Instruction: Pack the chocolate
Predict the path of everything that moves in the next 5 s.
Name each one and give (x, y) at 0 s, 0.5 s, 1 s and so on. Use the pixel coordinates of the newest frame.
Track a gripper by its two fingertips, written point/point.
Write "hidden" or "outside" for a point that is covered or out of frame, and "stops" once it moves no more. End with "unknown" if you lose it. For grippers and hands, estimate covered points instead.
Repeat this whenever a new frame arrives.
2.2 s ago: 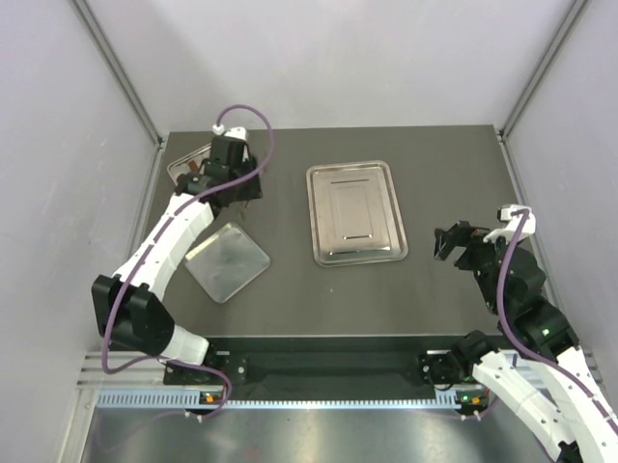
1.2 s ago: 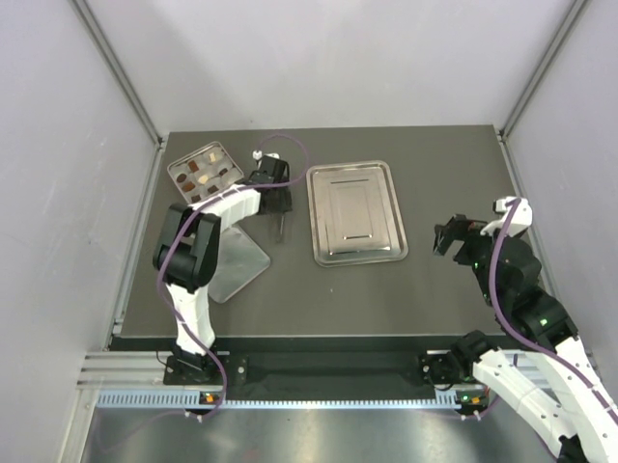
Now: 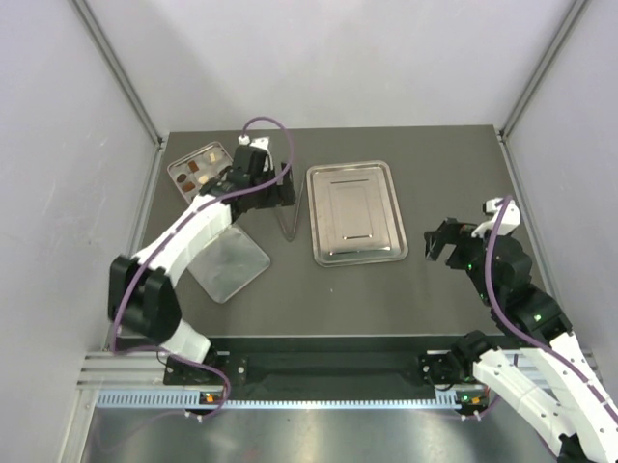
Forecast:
pink tin lid with rabbit picture: (227, 262) (227, 262) (227, 262) (227, 262) (226, 263) (224, 263) (230, 249) (264, 216) (288, 240) (292, 248) (289, 233)
robot's left gripper: (265, 201)/(295, 198) (241, 234)/(273, 232) (242, 244)/(270, 239) (247, 248)/(268, 241) (246, 250)/(259, 245) (251, 247)/(254, 246) (257, 237)/(257, 237) (285, 218)/(285, 218) (297, 246)/(297, 246) (300, 252)/(300, 252) (300, 241)/(300, 241)
robot's right gripper: (427, 232)/(465, 236) (413, 243)/(447, 245) (393, 242)/(426, 244) (379, 226)/(411, 226) (383, 236)/(414, 235) (385, 235)/(416, 233) (372, 237)/(400, 234) (341, 220)/(361, 200) (330, 228)/(332, 189) (319, 237)/(312, 202) (314, 238)/(313, 234)

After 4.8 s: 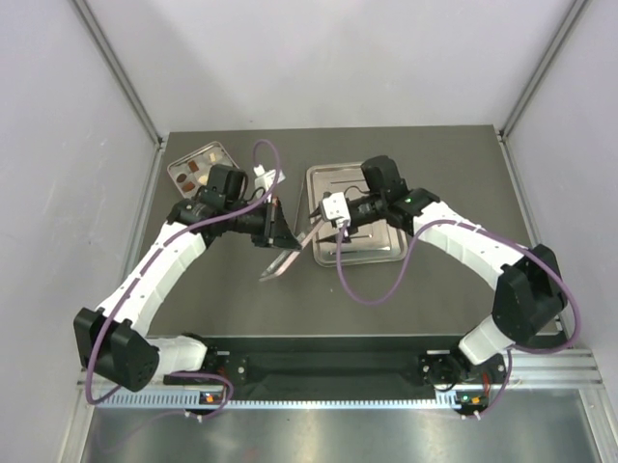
pink tin lid with rabbit picture: (292, 249) (283, 197) (278, 152) (287, 136) (296, 119) (304, 106) (305, 115) (306, 123) (304, 119) (304, 125) (300, 134)
pink tin box of chocolates: (207, 177) (207, 177) (207, 177) (207, 177) (207, 177) (207, 177) (207, 177) (207, 177) (207, 177) (207, 177) (219, 186)
robot's left gripper: (301, 247)/(301, 247) (283, 192)/(291, 191) (215, 164)/(237, 155) (185, 160)/(202, 147) (174, 200)/(189, 186) (189, 223)/(201, 212) (189, 210)/(201, 197) (185, 203)/(196, 190) (183, 203)/(197, 190) (192, 208)/(201, 199) (200, 216)/(205, 211)
robot's right gripper: (315, 242)/(309, 220) (311, 228)/(310, 226) (302, 171)/(303, 170) (318, 156)/(319, 155) (325, 128)/(326, 128) (325, 129)/(325, 129) (324, 137)/(325, 137) (325, 140)/(325, 140) (324, 134)/(325, 134) (322, 139)/(322, 139) (320, 148)/(321, 148)

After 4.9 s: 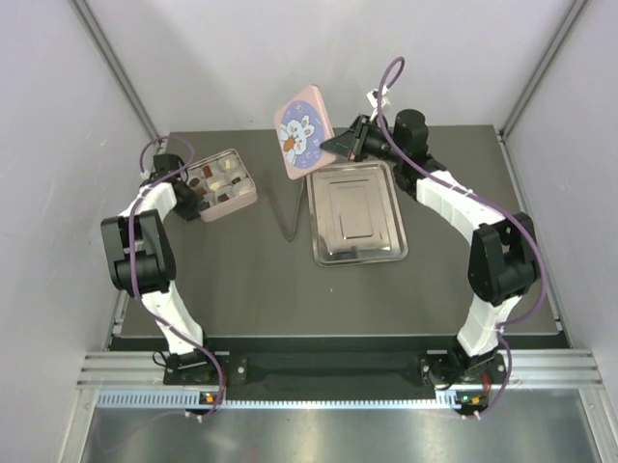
pink tin lid with rabbit picture: (304, 132) (269, 146) (243, 148) (238, 144) (236, 153) (224, 163) (219, 172) (221, 176) (223, 183) (219, 182) (216, 182)
robot's left gripper: (200, 215)/(204, 210) (194, 217)/(208, 204) (209, 173)/(221, 158) (213, 163)/(220, 151) (210, 161)/(210, 160) (200, 176)/(201, 173) (196, 190)/(198, 187) (198, 192)/(200, 189) (198, 195)/(200, 191) (194, 194)/(196, 190) (192, 195)/(194, 191)
robot's right gripper: (321, 147)/(322, 147) (287, 159)/(288, 159) (265, 157)/(265, 157) (263, 153)/(263, 153) (264, 162)/(266, 165) (251, 168)/(253, 169) (248, 176)/(251, 177) (249, 178)/(255, 179) (259, 170)/(266, 171) (265, 173)/(274, 176) (256, 167)/(267, 172)

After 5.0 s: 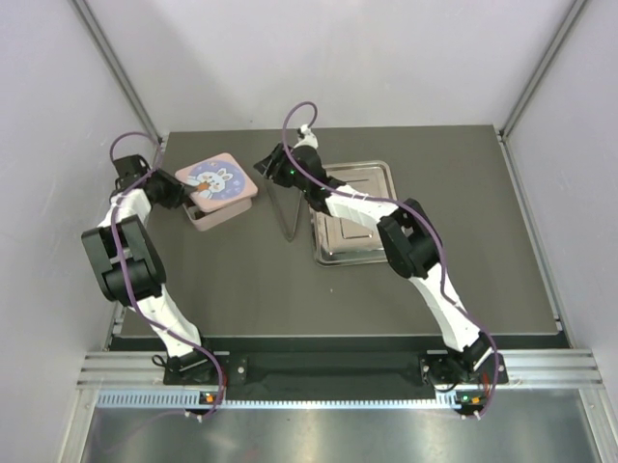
pink tin lid with rabbit picture: (216, 182) (205, 183) (214, 190) (218, 188) (218, 170) (236, 155) (251, 149) (271, 155) (299, 156) (320, 157) (323, 157)
pink tin box of chocolates: (213, 193) (190, 198) (181, 204) (176, 207) stops
robot's left gripper: (191, 195)/(193, 191) (182, 194)/(184, 190) (187, 194)/(189, 190) (196, 180)/(197, 178) (199, 161)/(199, 161) (216, 139)/(216, 139) (222, 137)/(222, 137) (233, 167)/(230, 155) (215, 187)/(222, 170) (147, 221)/(161, 205) (143, 230)/(154, 218)
robot's right gripper: (255, 168)/(266, 172) (245, 176)/(258, 179) (245, 188)/(256, 188) (254, 180)/(265, 184) (275, 154)/(286, 161) (278, 160)/(282, 166) (280, 156)/(280, 158) (296, 162)/(296, 163) (326, 136)/(326, 137) (341, 139)/(341, 140) (342, 139)/(342, 140)

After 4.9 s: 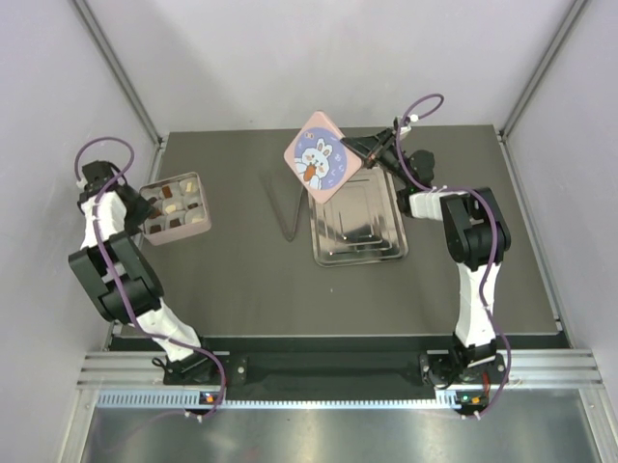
pink tin lid with rabbit picture: (323, 157) (324, 159) (325, 160) (327, 163) (329, 158) (330, 156) (330, 156) (330, 156) (330, 156) (321, 155) (312, 146)
pink tin box of chocolates: (176, 207) (176, 207) (177, 208) (178, 209) (175, 208) (178, 211) (184, 213) (191, 215) (199, 218) (211, 220) (212, 220)
robot's left gripper: (142, 230)/(153, 218) (152, 240)/(164, 226) (163, 240)/(170, 229) (188, 246)/(194, 238) (221, 239)/(228, 233) (208, 192)/(218, 186) (205, 210)/(215, 206) (207, 217)/(216, 214) (233, 219)/(240, 217) (246, 208)/(260, 202) (273, 172)/(279, 163)
robot's right gripper: (343, 139)/(342, 140) (343, 141)/(343, 142) (345, 142)/(345, 143) (346, 144)/(346, 144) (349, 142)/(349, 143) (349, 141)/(349, 142) (349, 142)/(349, 142) (349, 142)/(349, 142) (349, 142)/(349, 142) (340, 143)/(340, 144) (334, 130)/(334, 131)

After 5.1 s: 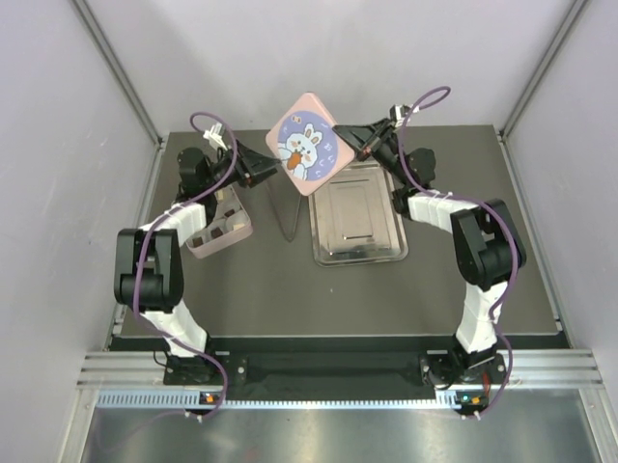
pink tin lid with rabbit picture: (310, 144) (297, 144) (286, 162) (253, 174) (221, 187) (206, 196) (205, 205) (206, 208) (209, 210) stops
robot's left gripper: (277, 169)/(280, 160) (287, 164)/(288, 160) (271, 173)/(272, 171) (204, 201)/(211, 190) (150, 218)/(162, 200) (149, 217)/(161, 200) (161, 229)/(170, 216) (173, 232)/(180, 221) (180, 234)/(185, 226) (181, 232)/(187, 224) (181, 228)/(186, 220)
robot's right gripper: (333, 127)/(333, 128) (322, 127)/(321, 128) (312, 155)/(312, 158) (261, 177)/(261, 178) (232, 187)/(232, 188) (225, 187)/(226, 188) (223, 204)/(224, 205) (224, 201)/(224, 202) (229, 196)/(230, 200) (253, 186)/(257, 192) (244, 199)/(255, 201)

